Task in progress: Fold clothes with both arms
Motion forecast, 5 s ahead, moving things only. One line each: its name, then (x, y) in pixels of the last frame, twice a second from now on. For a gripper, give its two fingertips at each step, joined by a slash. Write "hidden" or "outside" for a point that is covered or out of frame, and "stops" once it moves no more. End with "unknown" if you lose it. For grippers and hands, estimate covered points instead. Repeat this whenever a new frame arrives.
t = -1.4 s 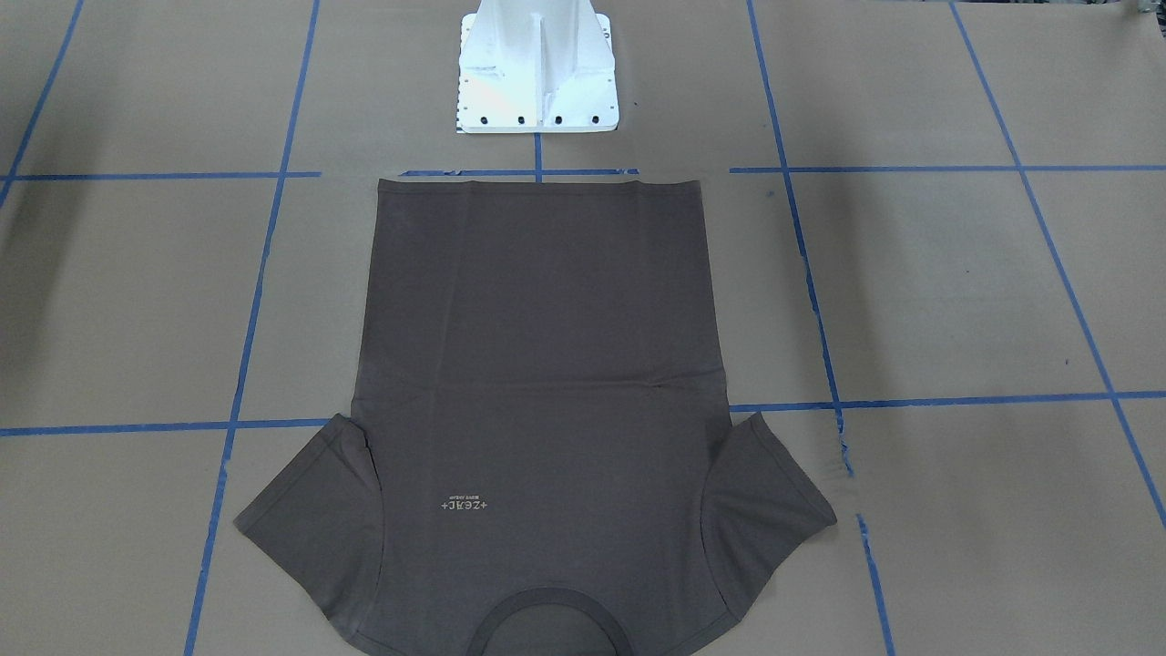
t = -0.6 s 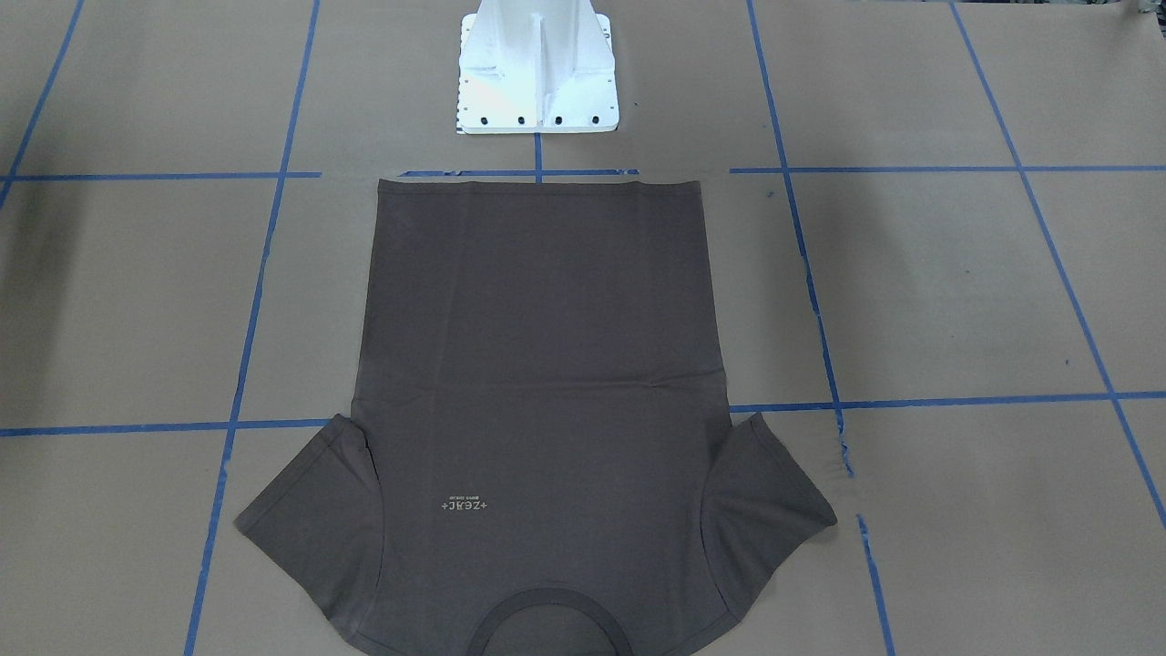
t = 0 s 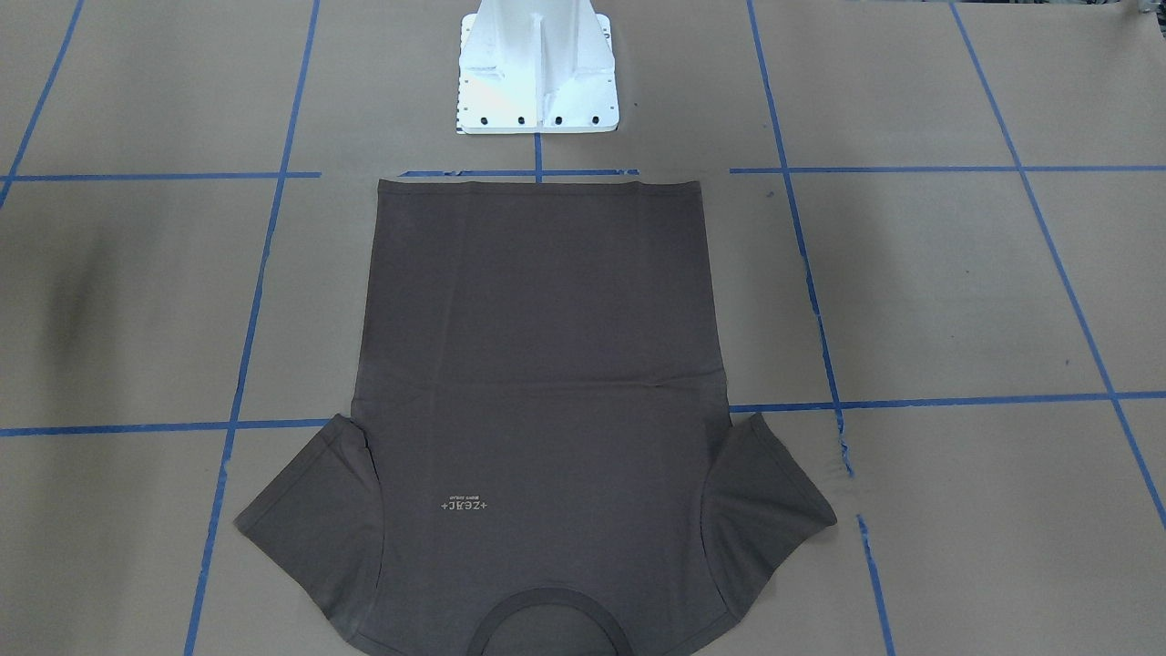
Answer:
robot's right gripper: outside (84, 442)/(1, 464) (212, 495)/(136, 509) (262, 501)/(190, 513) (285, 510)/(213, 523) (283, 510)/(216, 520) (275, 518)/(247, 523) (293, 530)/(291, 530) (379, 523)/(378, 523) (446, 502)/(445, 503) (467, 491)/(430, 499)

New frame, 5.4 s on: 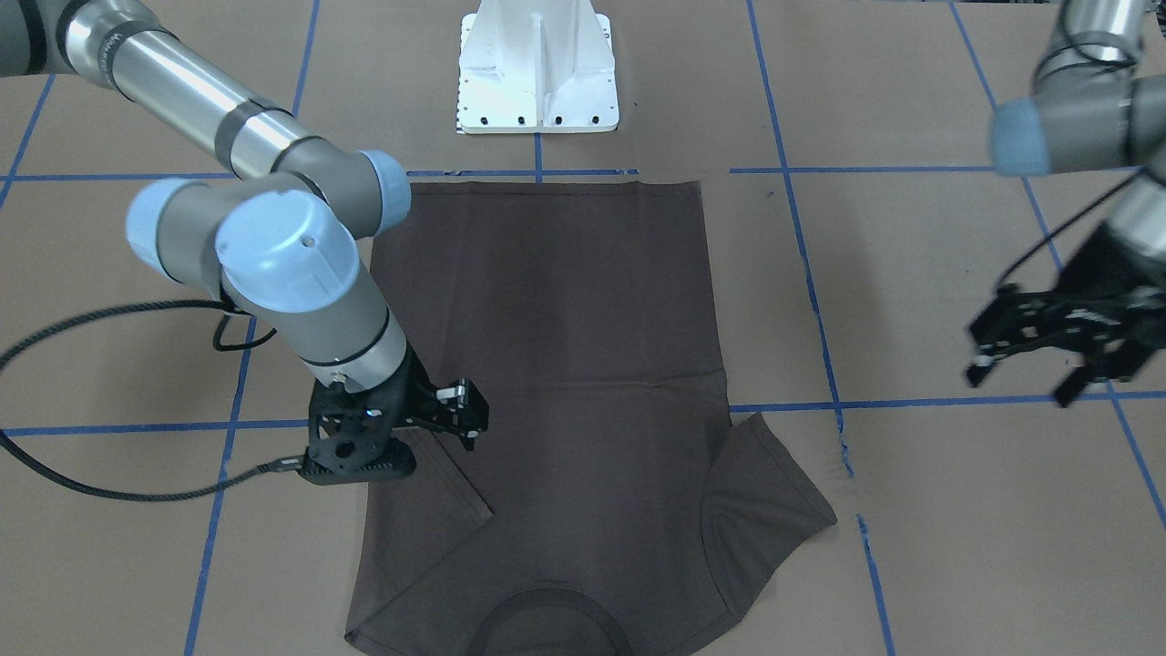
robot's left gripper: (1056, 402)/(973, 383) (868, 434)/(799, 430) (840, 484)/(774, 487) (849, 504)/(790, 509) (850, 512)/(794, 517) (845, 518)/(790, 523) (844, 520)/(793, 524) (839, 522)/(797, 525) (815, 526)/(814, 526) (792, 531)/(791, 532) (700, 509)/(699, 510)
robot's right gripper: (469, 443)/(390, 451) (399, 397)/(318, 402) (391, 396)/(309, 401) stops

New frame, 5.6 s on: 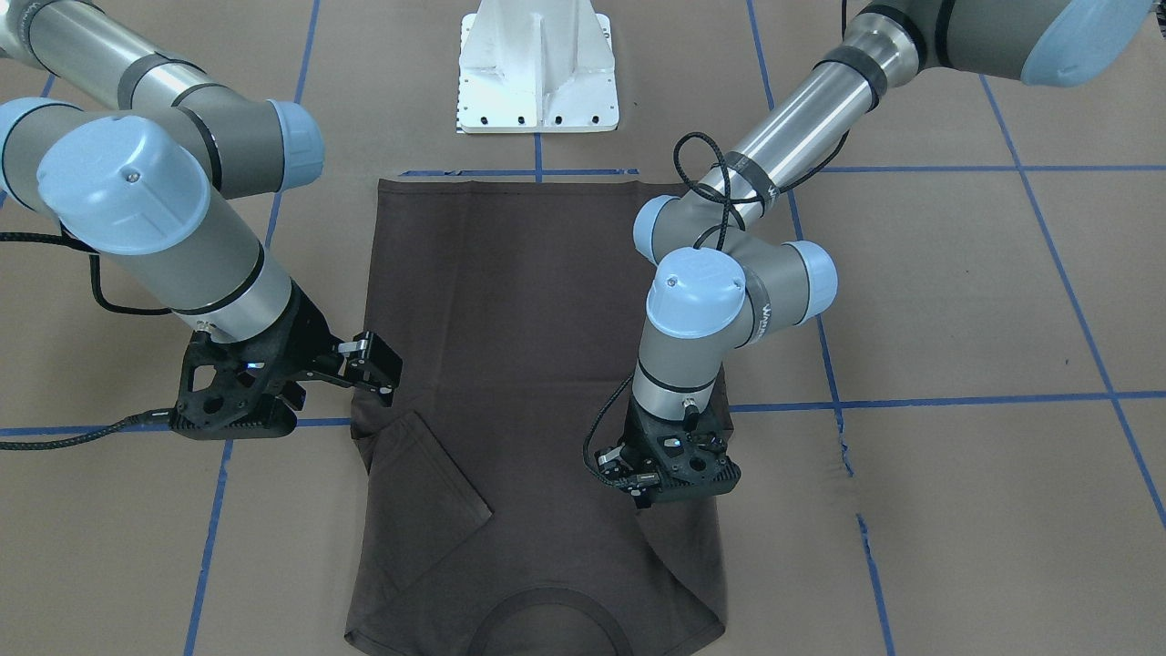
robot's left gripper: (643, 501)/(641, 501) (644, 506)/(628, 509) (663, 489)/(602, 494) (724, 424)/(653, 421) (798, 347)/(727, 341) (814, 332)/(744, 326) stops
robot's right gripper: (388, 398)/(308, 401) (389, 397)/(308, 401) (385, 390)/(305, 394) (368, 331)/(297, 330) (400, 235)/(339, 232) (413, 191)/(359, 187) (413, 187)/(360, 182) (413, 187)/(363, 182) (408, 190)/(361, 185) (404, 192)/(362, 188) (392, 191)/(378, 189)

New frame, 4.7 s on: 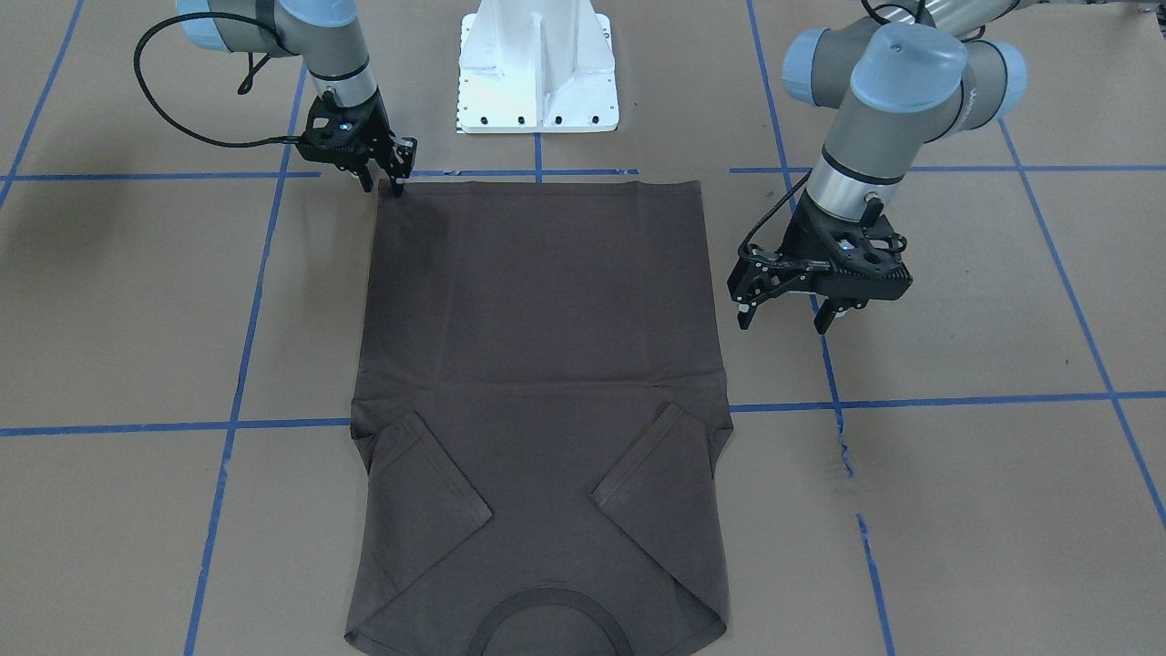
robot's left gripper: (815, 331)/(745, 326) (815, 331)/(745, 326) (812, 314)/(743, 311) (732, 201)/(680, 212) (701, 169)/(658, 186) (705, 164)/(664, 184) (699, 163)/(661, 182) (696, 166)/(662, 183) (699, 173)/(668, 188) (690, 182)/(679, 188) (683, 184)/(682, 184)

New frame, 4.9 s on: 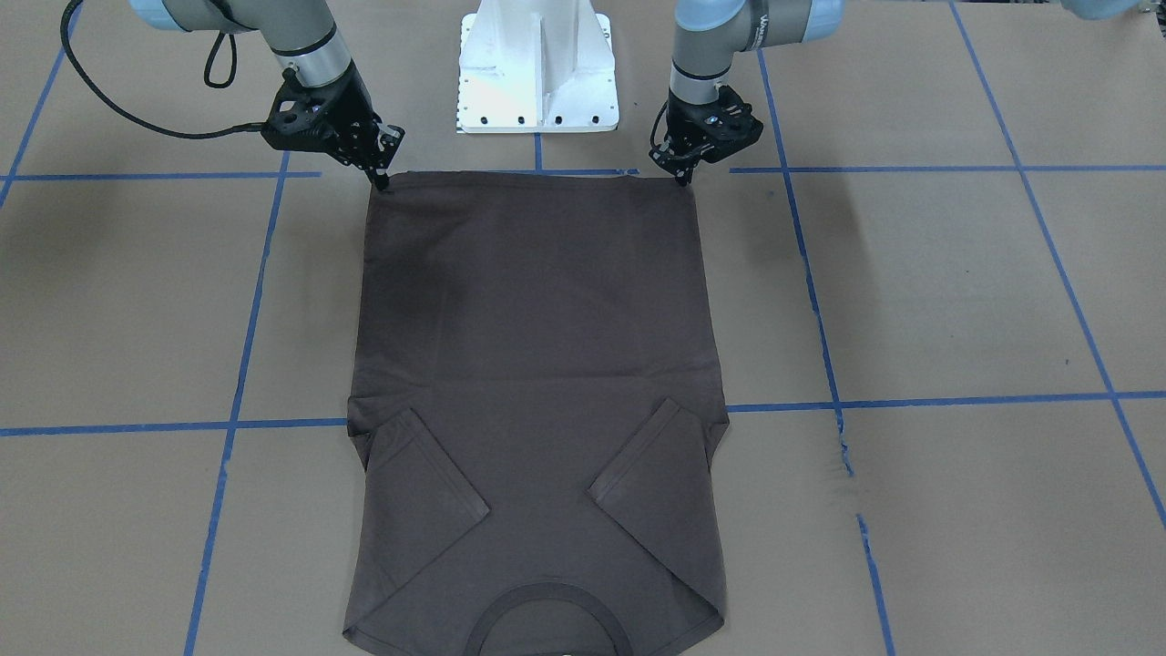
dark brown T-shirt: (536, 421) (530, 385) (524, 349) (518, 314) (517, 334) (518, 359) (518, 385) (519, 410) (523, 419) (527, 428) (530, 437)
robot's left gripper: (683, 184)/(683, 184) (684, 179)/(683, 180) (680, 151)/(679, 152) (673, 71)/(672, 71) (673, 84)/(672, 84) (699, 189)/(698, 189) (729, 293)/(728, 293) (723, 363)/(722, 363) (737, 450)/(736, 450) (756, 495)/(754, 496) (745, 507)/(744, 507)
robot's right gripper: (383, 186)/(382, 186) (374, 179)/(373, 179) (361, 132)/(360, 132) (357, 79)/(356, 79) (347, 120)/(345, 120) (331, 207)/(329, 207) (338, 298)/(337, 298) (328, 373)/(326, 372) (310, 426)/(309, 426) (311, 477)/(309, 477) (318, 487)/(316, 487)

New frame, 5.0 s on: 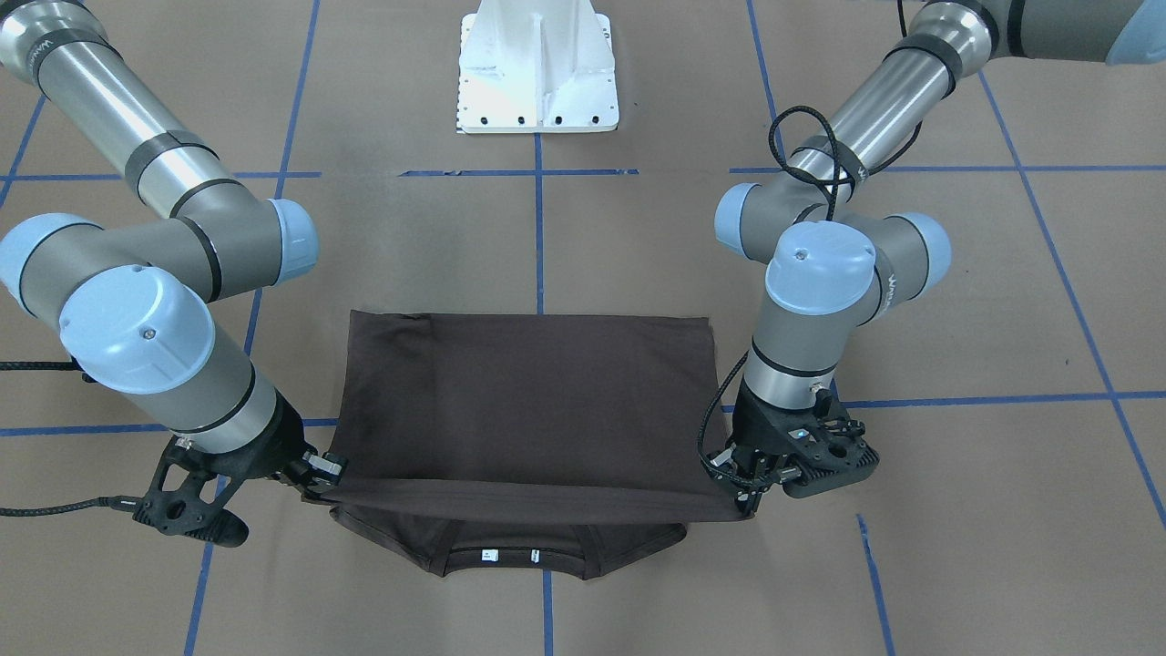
dark brown T-shirt: (530, 437) (529, 437) (529, 437) (528, 437) (528, 437) (519, 428) (486, 393) (454, 358) (421, 294) (401, 250) (401, 250)
robot's left gripper: (745, 507)/(744, 507) (742, 506)/(728, 510) (767, 490)/(698, 507) (769, 466)/(698, 481) (772, 459)/(700, 474) (776, 456)/(704, 471) (775, 453)/(704, 467) (768, 446)/(695, 458) (761, 416)/(688, 426) (716, 372)/(645, 376) (621, 261)/(566, 274)
robot's right gripper: (318, 487)/(316, 487) (323, 484)/(320, 483) (326, 456)/(271, 449) (367, 348)/(303, 341) (396, 321)/(335, 315) (388, 329)/(337, 323) (367, 323)/(362, 323) (334, 251)/(333, 251) (339, 107)/(338, 107) (376, 83)/(338, 79) (395, 141)/(339, 136)

